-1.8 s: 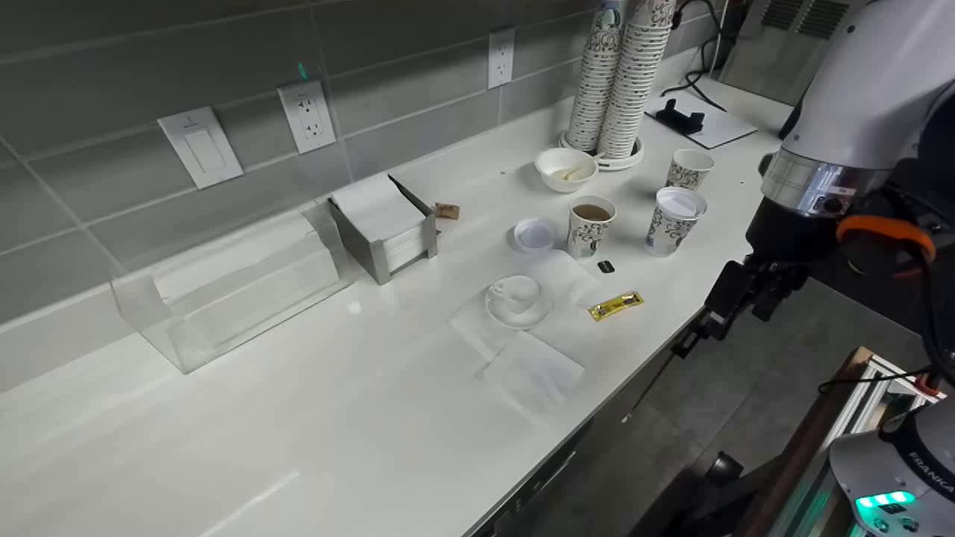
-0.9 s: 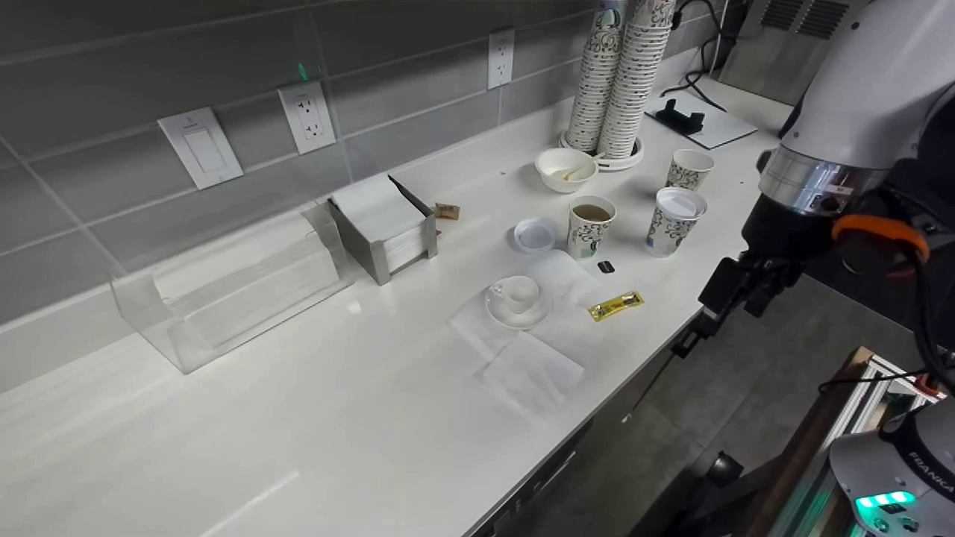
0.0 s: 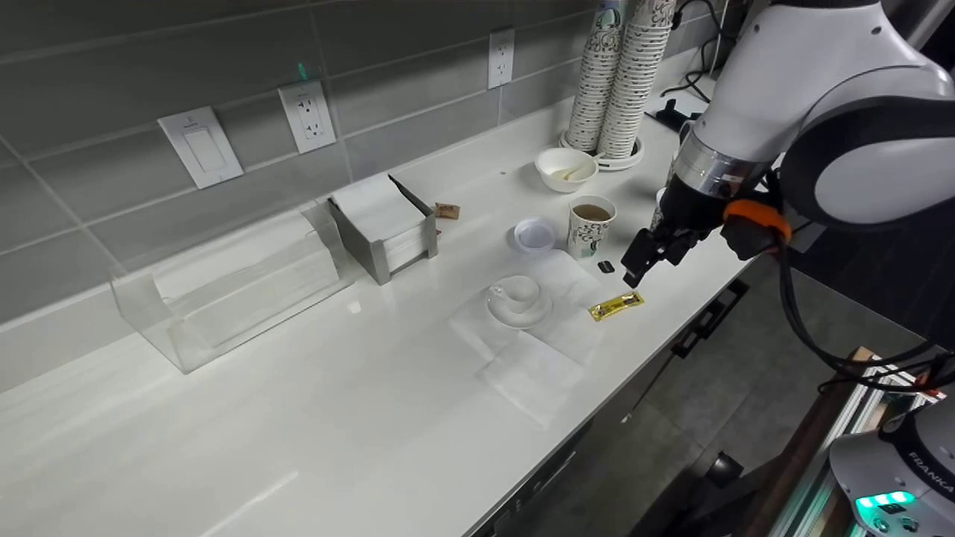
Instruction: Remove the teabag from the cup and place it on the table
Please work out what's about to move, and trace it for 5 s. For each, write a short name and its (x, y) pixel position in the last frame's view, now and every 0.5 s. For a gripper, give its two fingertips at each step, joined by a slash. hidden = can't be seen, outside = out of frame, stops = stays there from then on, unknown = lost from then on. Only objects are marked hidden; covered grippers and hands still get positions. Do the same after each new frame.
gripper: (670, 260)/(631, 281) (671, 260)/(632, 281) (686, 266)/(650, 285) (669, 276)/(632, 292) (655, 274)/(620, 289) (640, 271)/(608, 284) (631, 267)/(599, 279) (633, 258)/(602, 268) (631, 256)/(602, 266) stops

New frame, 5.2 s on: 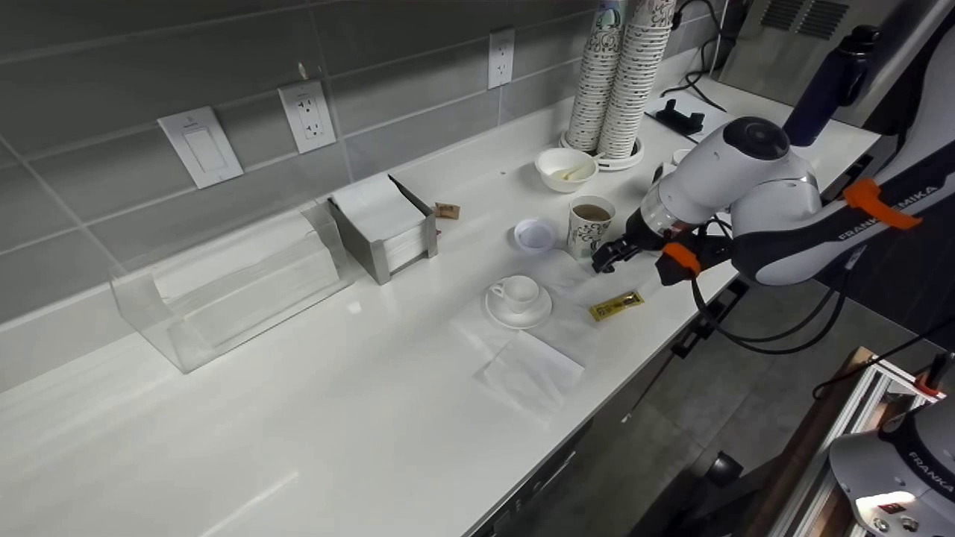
black teabag tag: (606, 267) (606, 267) (604, 267) (603, 267) (600, 267) (607, 269) (614, 270) (621, 267) (628, 246) (635, 225) (639, 204)
gripper: (622, 258)/(596, 269) (623, 266)/(597, 277) (619, 265)/(594, 274) (617, 262)/(593, 270) (603, 265)/(593, 269) (600, 266)/(600, 266) (607, 266)/(607, 266) (618, 275)/(618, 275) (614, 263)/(614, 263) (627, 242)/(626, 242) (635, 206)/(635, 207)

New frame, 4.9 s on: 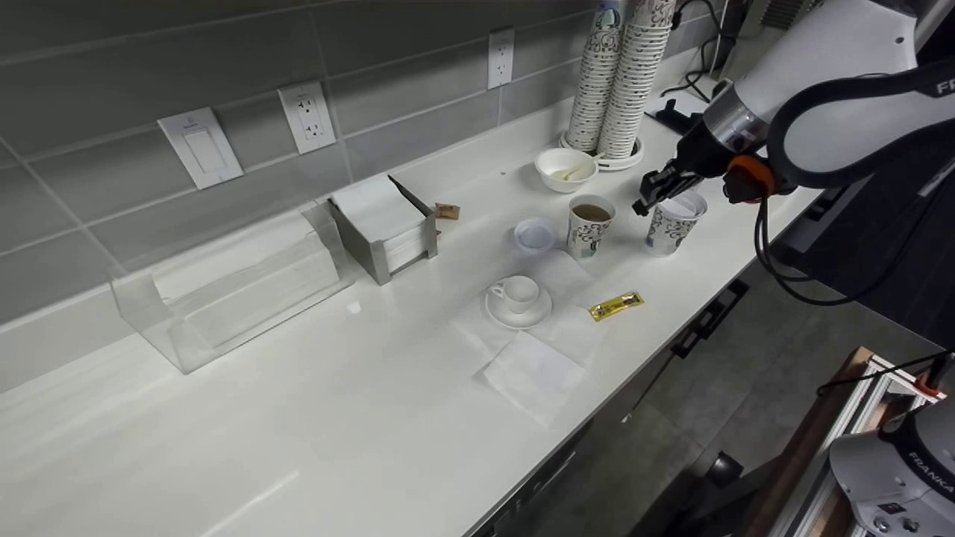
black teabag tag: (640, 209) (635, 192) (631, 182) (630, 175) (626, 154) (622, 144) (618, 154) (613, 165) (617, 143) (630, 107) (624, 116)
gripper: (637, 211)/(637, 211) (629, 191)/(629, 191) (629, 184)/(628, 184) (628, 184)/(628, 184) (624, 164)/(623, 164) (617, 131)/(617, 131) (613, 133)/(612, 133) (610, 168)/(610, 168) (612, 148)/(612, 148) (628, 105)/(628, 105) (619, 116)/(619, 116)

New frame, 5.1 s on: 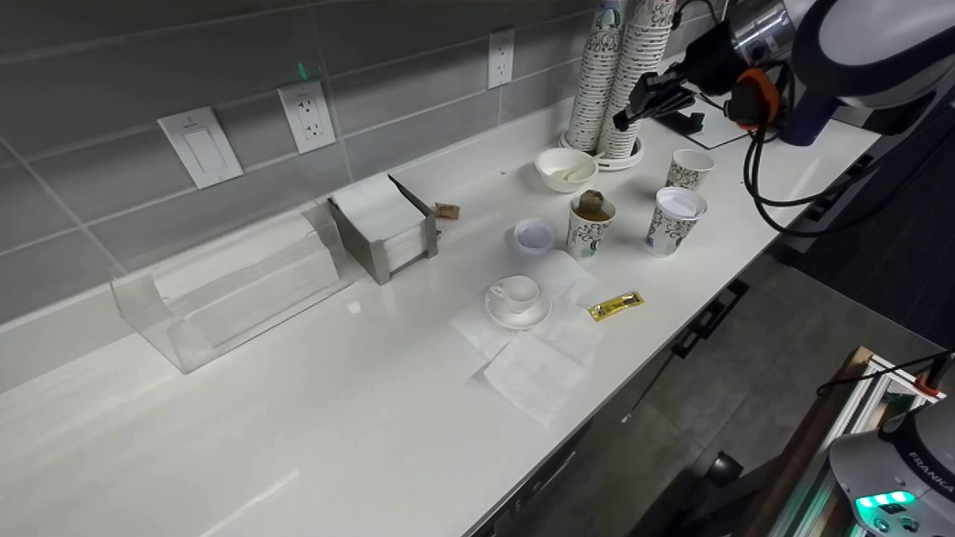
black teabag tag: (621, 121) (619, 152) (622, 161) (633, 159) (634, 166) (634, 160) (644, 167) (657, 188) (670, 214) (687, 235) (660, 227)
gripper: (617, 123)/(616, 123) (617, 158)/(616, 158) (620, 162)/(620, 162) (631, 160)/(630, 160) (639, 166)/(631, 166) (656, 157)/(627, 160) (692, 148)/(650, 164) (695, 164)/(657, 185) (704, 190)/(674, 214) (707, 220)/(687, 241) (687, 217)/(663, 234)

